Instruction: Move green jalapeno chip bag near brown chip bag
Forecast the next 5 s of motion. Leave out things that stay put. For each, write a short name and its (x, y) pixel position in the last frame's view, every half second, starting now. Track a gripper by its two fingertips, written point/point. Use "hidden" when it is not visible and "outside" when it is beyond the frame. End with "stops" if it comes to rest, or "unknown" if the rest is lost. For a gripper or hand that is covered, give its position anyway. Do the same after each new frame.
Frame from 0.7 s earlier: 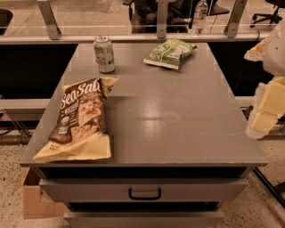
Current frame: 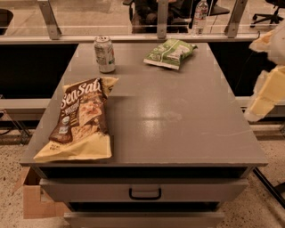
green jalapeno chip bag: (170, 54) (170, 54) (170, 54) (170, 54) (170, 54) (170, 54) (170, 54) (169, 54) (167, 53) (164, 53) (164, 52)
robot gripper: (249, 117)/(251, 47) (239, 86)/(256, 33) (226, 71)/(253, 30) (212, 66)/(245, 34) (203, 68)/(236, 38) (189, 68)/(221, 43) (175, 69)/(204, 47) (163, 70)/(188, 49) (156, 71)/(174, 52) (161, 63)/(167, 55) (165, 61)/(168, 55)

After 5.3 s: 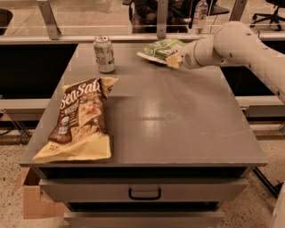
green jalapeno chip bag: (164, 52) (166, 52) (168, 65) (167, 79) (157, 90) (147, 100) (142, 103) stops
robot gripper: (167, 60)/(169, 55) (173, 58)/(175, 53) (178, 72)/(179, 67) (178, 89)/(179, 84) (167, 102)/(168, 96) (157, 114)/(158, 107) (152, 116)/(153, 109) (155, 113)/(154, 103) (166, 111)/(159, 93) (186, 114)/(178, 74) (203, 102)/(210, 58)

